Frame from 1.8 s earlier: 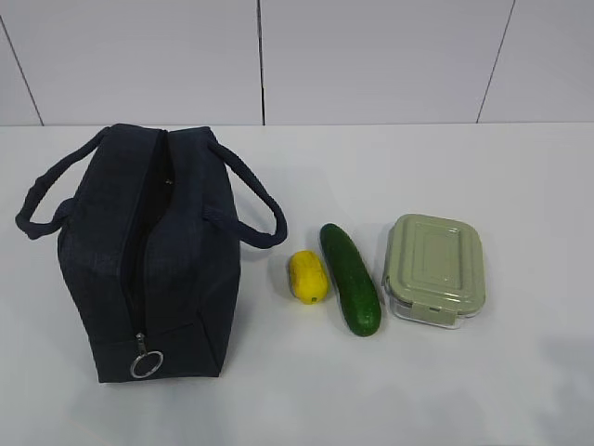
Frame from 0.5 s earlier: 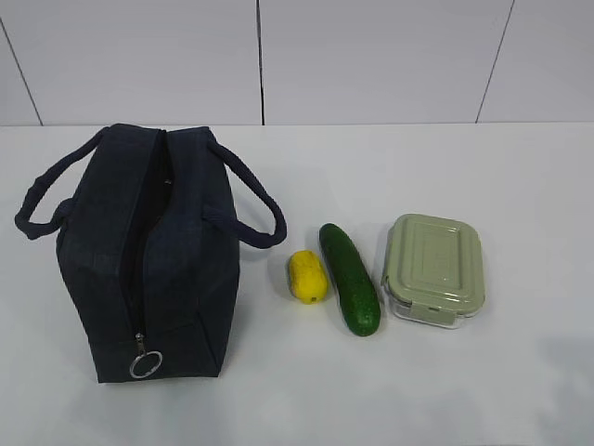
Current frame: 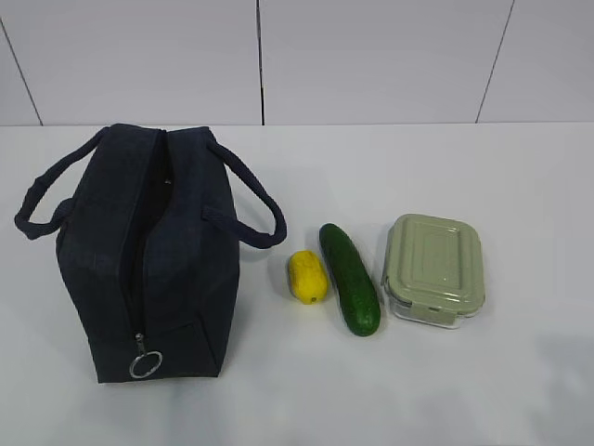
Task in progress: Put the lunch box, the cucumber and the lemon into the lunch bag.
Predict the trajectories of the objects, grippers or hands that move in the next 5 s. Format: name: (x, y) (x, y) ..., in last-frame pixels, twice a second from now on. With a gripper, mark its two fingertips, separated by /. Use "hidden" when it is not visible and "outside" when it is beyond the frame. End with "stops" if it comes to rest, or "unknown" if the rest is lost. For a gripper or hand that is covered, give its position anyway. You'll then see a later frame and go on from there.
robot's right gripper: outside outside outside (528, 253)/(572, 266) (484, 238)/(510, 262) (509, 235)/(527, 261) (489, 248)/(504, 274) (490, 245)/(505, 271) (490, 241)/(513, 273) (483, 238)/(502, 270) (477, 251)/(496, 284)

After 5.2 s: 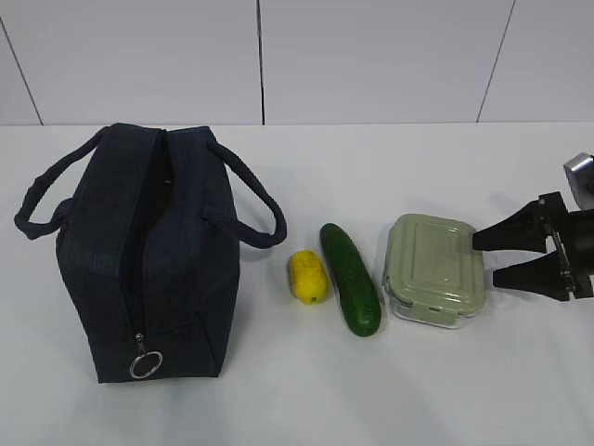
green-lidded lunch box: (434, 269) (434, 269) (429, 269) (428, 269) (428, 269) (427, 269) (427, 269) (425, 268) stops
robot's right gripper: (475, 247)/(493, 278) (468, 250)/(483, 284) (456, 248)/(471, 280) (455, 250)/(472, 281) (442, 251)/(460, 281) (442, 250)/(461, 280) (439, 254)/(459, 283) (443, 260)/(458, 282) stops

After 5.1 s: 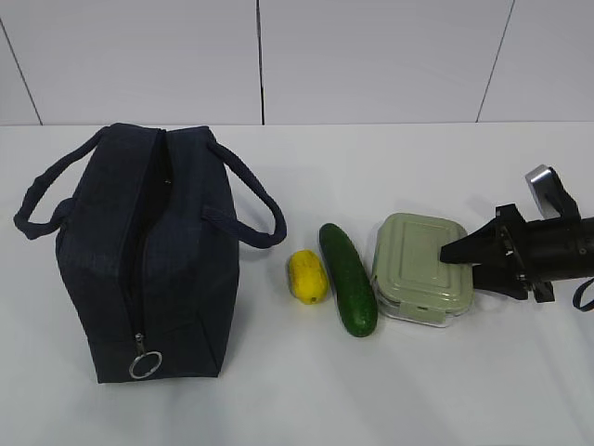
robot's right gripper: (443, 259)/(456, 279) (440, 263)/(453, 283) (439, 262)/(451, 282) (439, 263)/(451, 282) (439, 263)/(451, 282) (439, 263)/(451, 282) (439, 263)/(451, 282) (439, 263)/(451, 282) (439, 262)/(451, 281) (440, 255)/(452, 274) (443, 247)/(455, 266)

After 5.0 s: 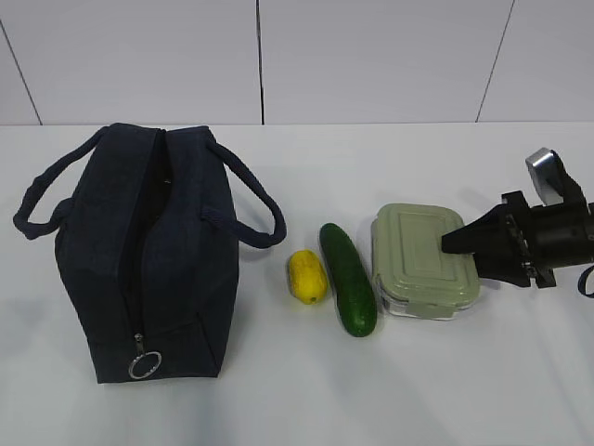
navy lunch bag: (148, 253) (148, 253) (148, 253) (148, 253) (148, 253) (148, 253) (139, 244) (121, 229) (104, 214) (121, 220) (139, 227)
green-lidded lunch box: (425, 260) (431, 233) (414, 216) (379, 207) (349, 186) (313, 154) (278, 146) (259, 165) (241, 184) (222, 195) (204, 206)
robot's left gripper: outside outside outside outside (26, 175)/(50, 164) (80, 179)/(105, 172) (105, 191)/(108, 190) (121, 153)/(121, 153) (124, 122)/(124, 121) (133, 125)/(133, 125) (157, 134)/(157, 134)
robot's right gripper: (443, 248)/(454, 266) (449, 221)/(461, 240) (445, 195)/(457, 215) (401, 189)/(413, 210) (372, 176)/(383, 200) (338, 134)/(349, 159) (288, 126)/(301, 151) (260, 122)/(274, 149) (262, 160)/(278, 184) (224, 152)/(241, 176) (217, 161)/(235, 184)

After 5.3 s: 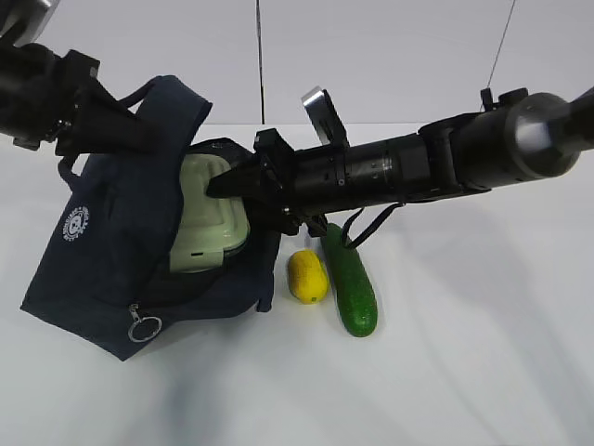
navy lunch bag: (148, 230) (137, 240) (130, 240) (130, 242) (131, 243) (129, 243) stops
green-lidded lunch box: (193, 212) (170, 223) (166, 228) (173, 226) (171, 227) (165, 234) (160, 240) (154, 246) stops
robot's left gripper: (158, 143)/(158, 143) (158, 158)/(158, 158) (156, 158)/(156, 158) (166, 175)/(166, 175) (168, 176)/(168, 175) (169, 177)/(169, 177) (157, 182)/(157, 182) (145, 182)/(145, 182) stops
robot's right gripper: (210, 186)/(228, 208) (184, 199)/(203, 219) (185, 209)/(204, 227) (191, 209)/(210, 227) (190, 208)/(211, 227) (182, 202)/(206, 225) (193, 211)/(219, 229) (225, 197)/(258, 207) (330, 222)/(372, 221) (339, 220)/(383, 220) (333, 242)/(376, 240)

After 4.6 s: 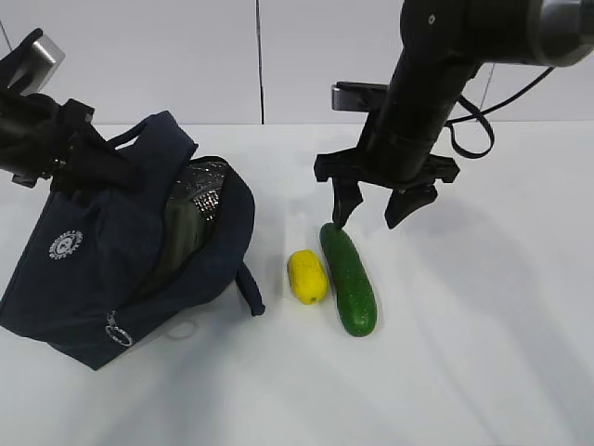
green cucumber: (349, 280) (349, 280) (349, 280) (351, 280) (353, 273) (346, 241) (304, 218) (247, 203) (211, 201) (189, 218) (173, 240)
robot's left gripper: (143, 184)/(143, 184) (143, 185)/(143, 185) (142, 186)/(142, 186) (142, 187)/(142, 187) (142, 187)/(142, 187) (142, 187)/(142, 187) (142, 188)/(142, 188) (151, 163)/(151, 163) (156, 153)/(156, 153) stops
robot's right gripper: (338, 224)/(382, 223) (332, 246)/(375, 244) (326, 265)/(368, 264) (325, 277)/(367, 276) (335, 280)/(361, 279) (333, 249)/(359, 247) (286, 215)/(311, 217) (223, 191)/(246, 201) (191, 186)/(212, 201) (160, 194)/(185, 213) (160, 198)/(193, 220)

